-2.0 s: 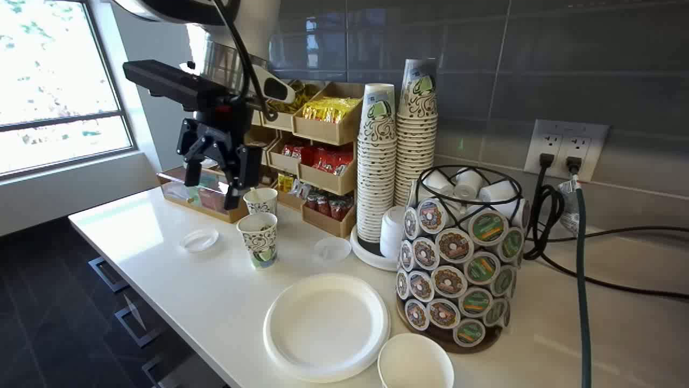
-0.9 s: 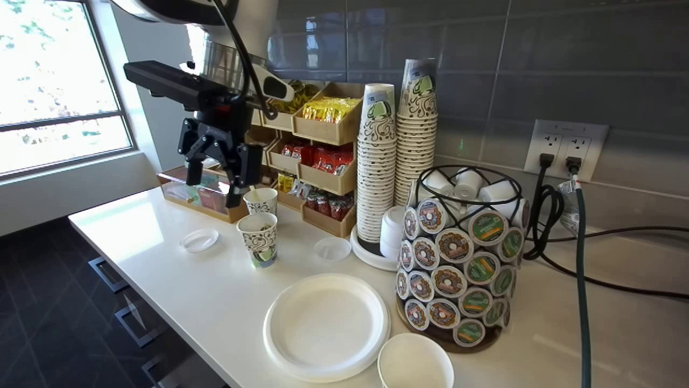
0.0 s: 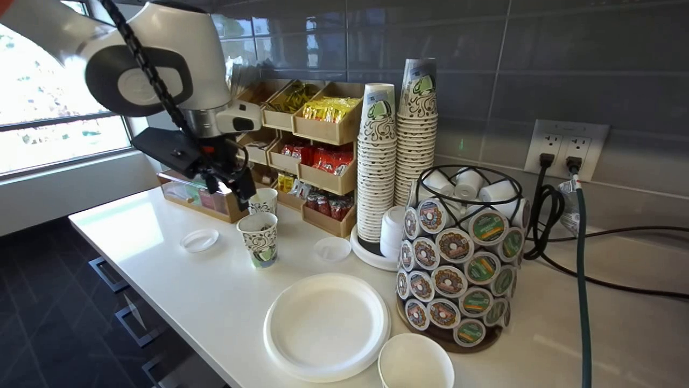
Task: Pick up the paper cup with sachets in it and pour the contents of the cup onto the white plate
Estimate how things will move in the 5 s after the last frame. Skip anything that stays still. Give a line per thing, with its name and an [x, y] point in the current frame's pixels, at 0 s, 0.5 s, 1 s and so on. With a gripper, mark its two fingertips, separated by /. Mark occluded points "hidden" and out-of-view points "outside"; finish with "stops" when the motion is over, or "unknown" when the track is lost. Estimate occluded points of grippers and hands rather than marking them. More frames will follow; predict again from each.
gripper: [243, 209]/[215, 194] [246, 214]/[220, 201] [252, 207]/[226, 195] [267, 215]/[241, 206] [262, 223]/[238, 214] [250, 223]/[230, 216] [246, 220]/[240, 218] [253, 217]/[252, 217] [260, 219]/[259, 218] [267, 214]/[266, 213] [267, 220]/[267, 219]

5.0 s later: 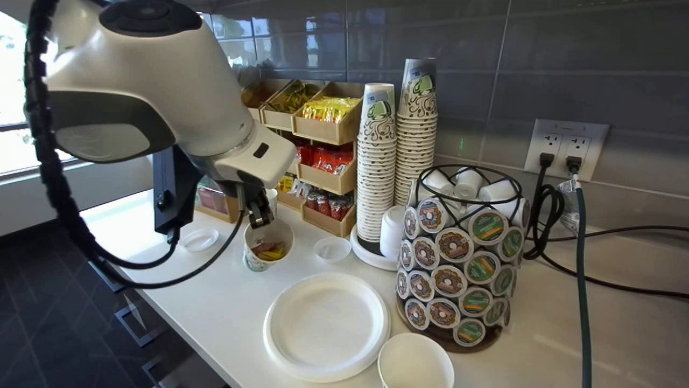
patterned paper cup: [267, 245] hidden hidden hidden hidden hidden hidden hidden hidden hidden [309, 209]
gripper: [267, 220]/[267, 219] [267, 233]/[267, 231] [280, 216]/[280, 214] [308, 212]/[308, 211] [322, 226]/[323, 225] [324, 228]/[324, 226] [319, 222]/[319, 220] [318, 213]/[318, 212] [320, 224]/[321, 222] [322, 222]/[323, 220] [332, 219]/[333, 217]

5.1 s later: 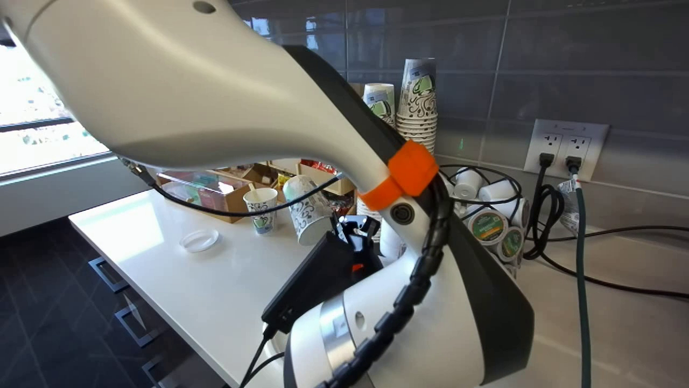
patterned paper cup: [309, 209] [307, 208] [289, 208] [263, 206] hidden hidden hidden [276, 239] [269, 250] [264, 258] [264, 258]
gripper: [333, 219]/[334, 217] [333, 218]/[334, 217] [316, 216]/[316, 214] [273, 206]/[274, 205] [248, 187]/[248, 185] [242, 164]/[241, 163] [264, 167]/[263, 166] [267, 201]/[266, 201] [253, 238]/[252, 238] stops

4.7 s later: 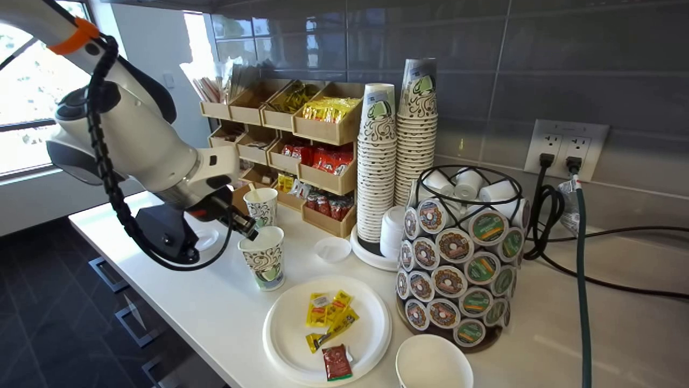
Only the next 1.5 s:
gripper: [253, 237]/[252, 237] [253, 237]/[252, 237] [260, 238]/[247, 232] [265, 238]/[237, 225]

